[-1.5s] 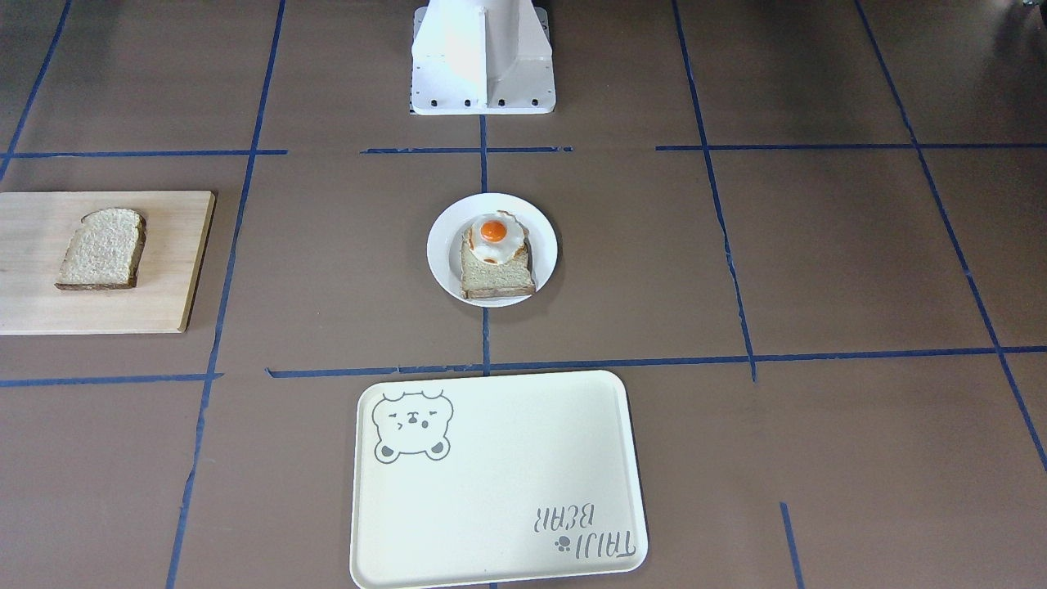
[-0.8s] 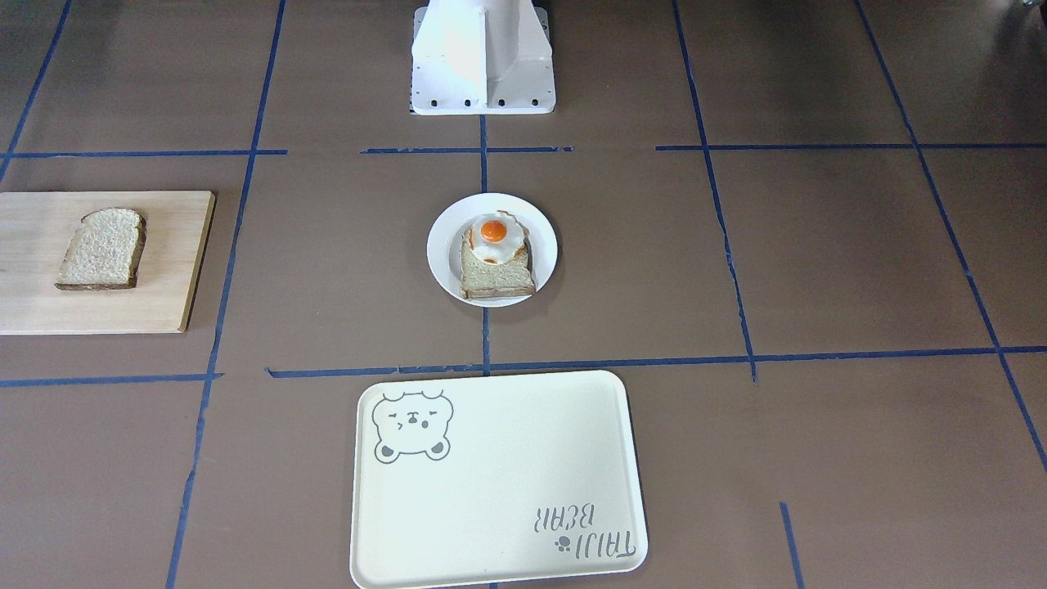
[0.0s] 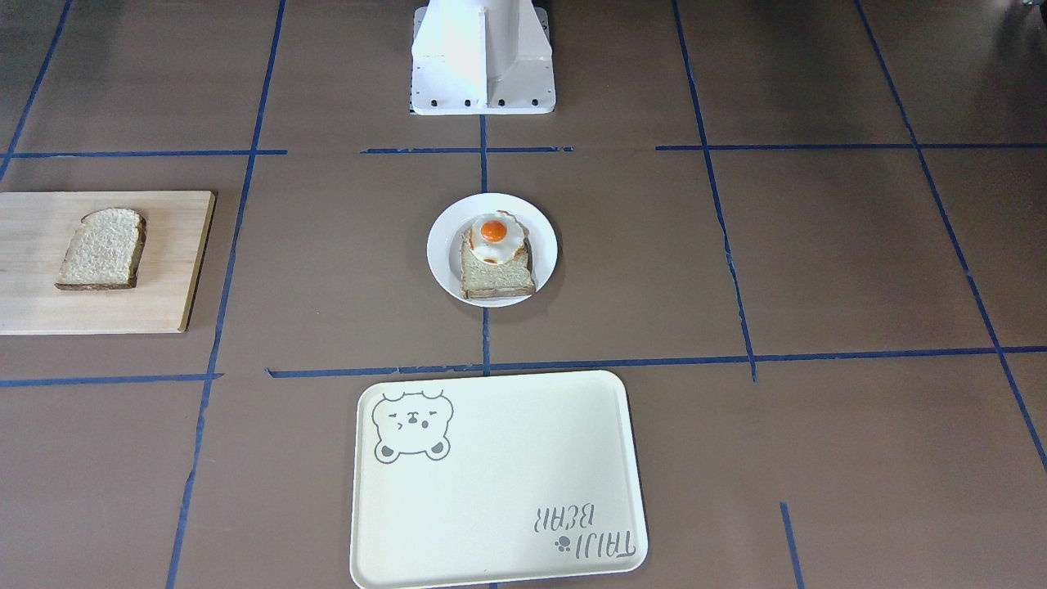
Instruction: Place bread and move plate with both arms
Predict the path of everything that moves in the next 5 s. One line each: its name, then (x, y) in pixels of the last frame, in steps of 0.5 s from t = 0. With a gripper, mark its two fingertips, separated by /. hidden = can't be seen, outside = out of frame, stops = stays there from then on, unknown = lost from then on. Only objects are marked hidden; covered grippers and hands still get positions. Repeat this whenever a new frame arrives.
robot's right gripper: outside outside outside outside (3, 226)/outside (68, 238)/(15, 238) (91, 245)/(38, 245) (87, 249)/(36, 247) (85, 251)/(45, 249) (87, 250)/(50, 249) (95, 248)/(57, 247)

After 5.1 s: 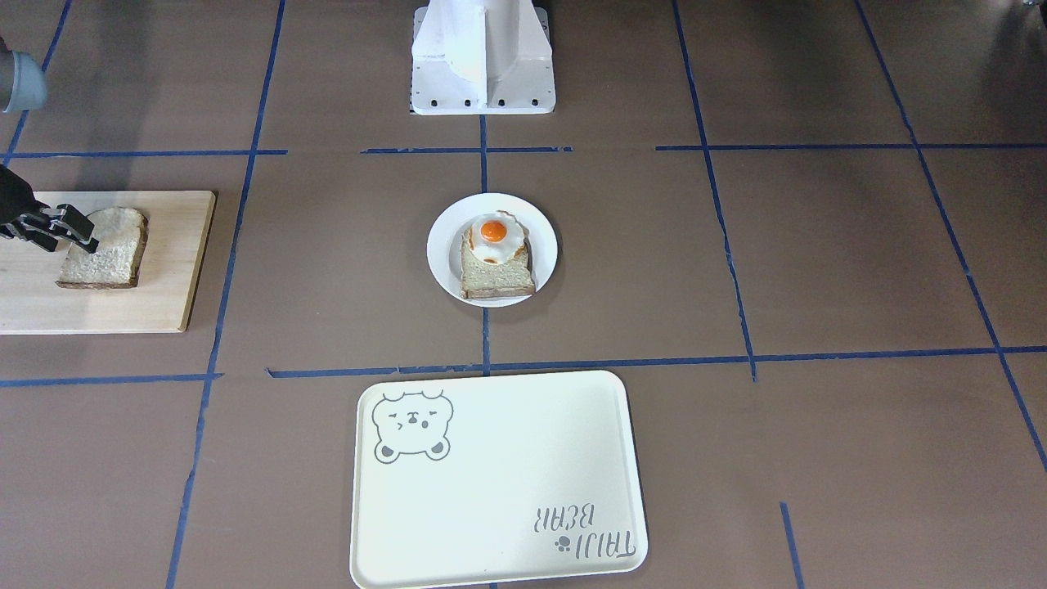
plain bread slice: (103, 247) (102, 248) (111, 251) (140, 259) (168, 267) (265, 256) (411, 233) (470, 227) (482, 232) (493, 237) (494, 237)
robot's right gripper: (95, 248)/(58, 247) (94, 248)/(68, 248) (86, 248)/(79, 248) (86, 242)/(83, 242) (118, 250)/(116, 250) (237, 252)/(234, 253) (384, 227)/(381, 228) (456, 225)/(453, 227) (467, 225)/(464, 227) (465, 228)/(462, 230) (467, 234)/(431, 249)

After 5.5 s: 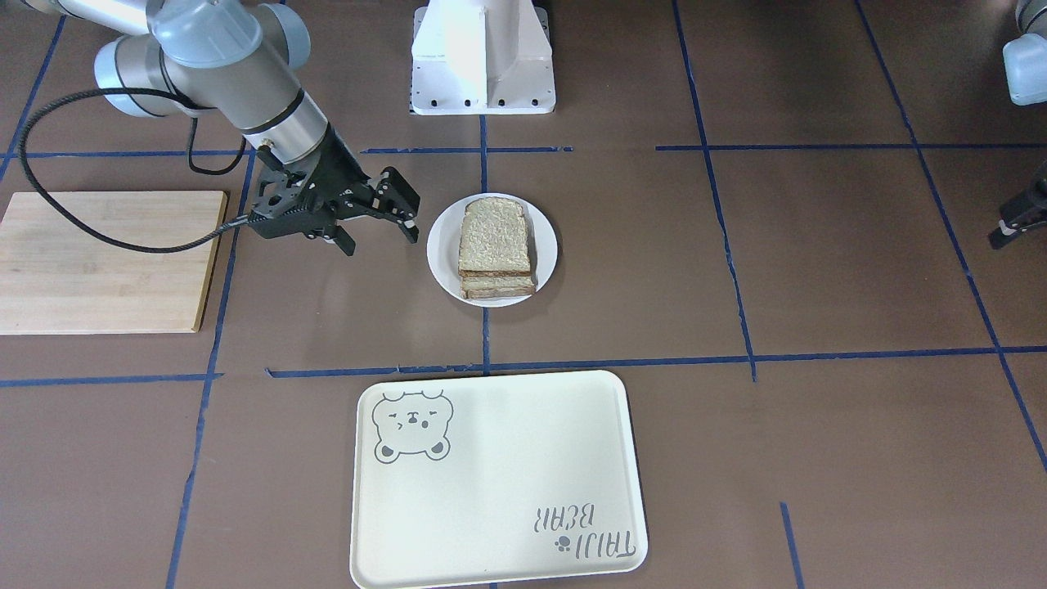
robot's left gripper: outside/(994, 244) (906, 264)/(856, 256) (791, 265)/(751, 256) (680, 253)/(647, 246) (595, 233)/(572, 229) (563, 232)/(545, 229) (554, 238)/(536, 236) (547, 243)/(531, 242) (542, 241)/(529, 239) (532, 234)/(527, 233) (522, 224)/(519, 224)
robot's right gripper: (413, 237)/(355, 249) (314, 230)/(245, 243) (174, 237)/(101, 256) (45, 236)/outside outside outside outside outside outside outside outside

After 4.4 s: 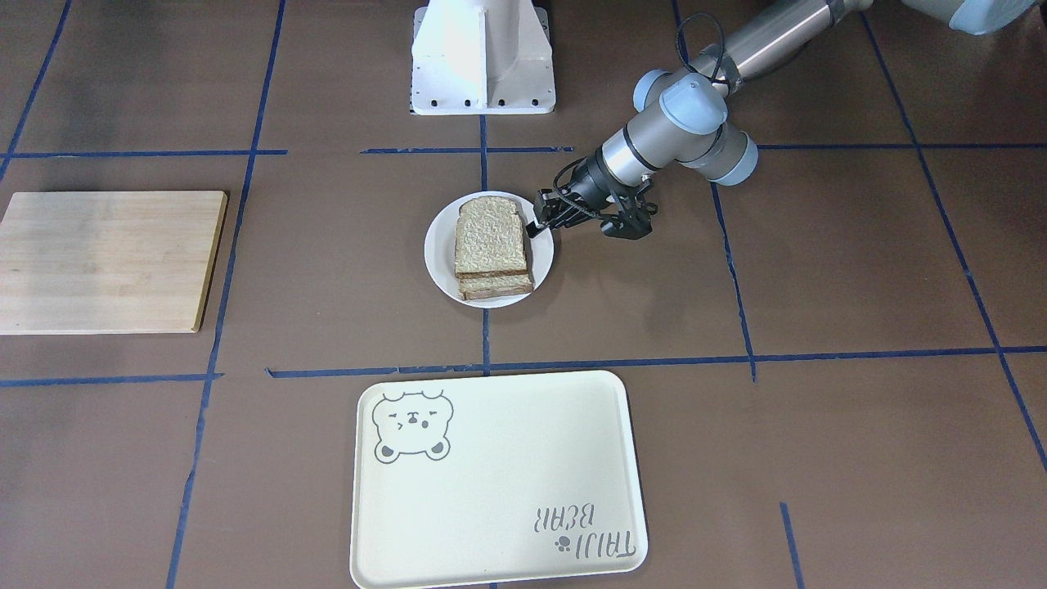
plain bread slice: (491, 237) (479, 237) (467, 240) (457, 283) (478, 359) (500, 437) (512, 476) stops
white round plate: (489, 250) (479, 248) (469, 248) (455, 290) (478, 364) (503, 440) (517, 478) stops
bread slice with egg topping: (494, 262) (484, 262) (474, 265) (470, 311) (494, 383) (520, 457) (534, 494) stops
robot's left gripper: (534, 235)/(528, 234) (524, 226)/(520, 226) (510, 222)/(509, 222) (497, 251)/(495, 251) (507, 344)/(506, 344) (532, 418)/(531, 420) (535, 421)/(534, 422) (558, 403)/(541, 422) (640, 395)/(614, 422) (840, 378)/(805, 395) outside/(995, 365)

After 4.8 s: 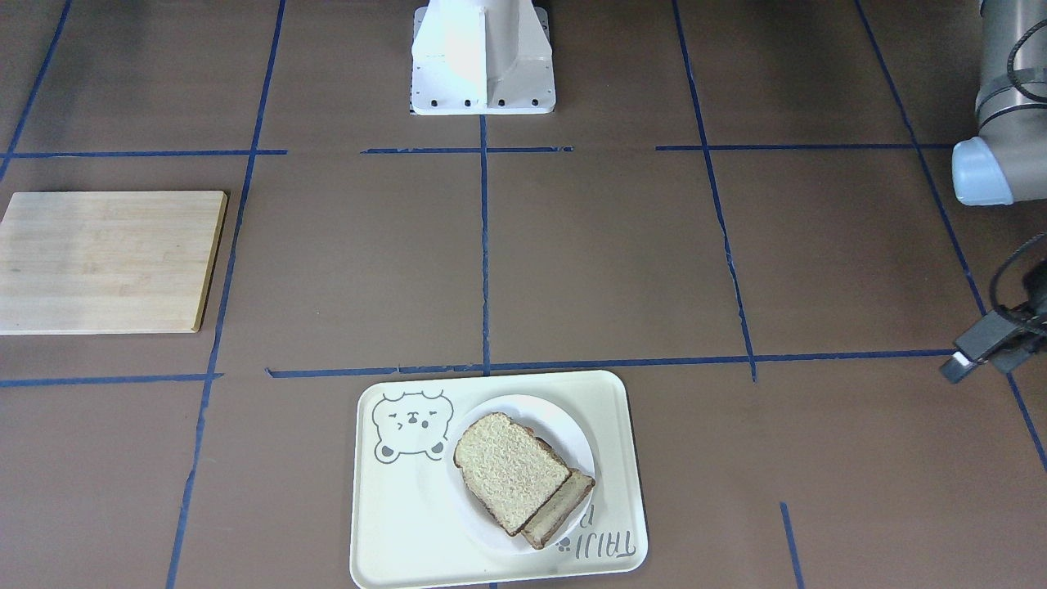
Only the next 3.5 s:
robot's left gripper: (993, 368)/(947, 377) outside outside outside outside stops

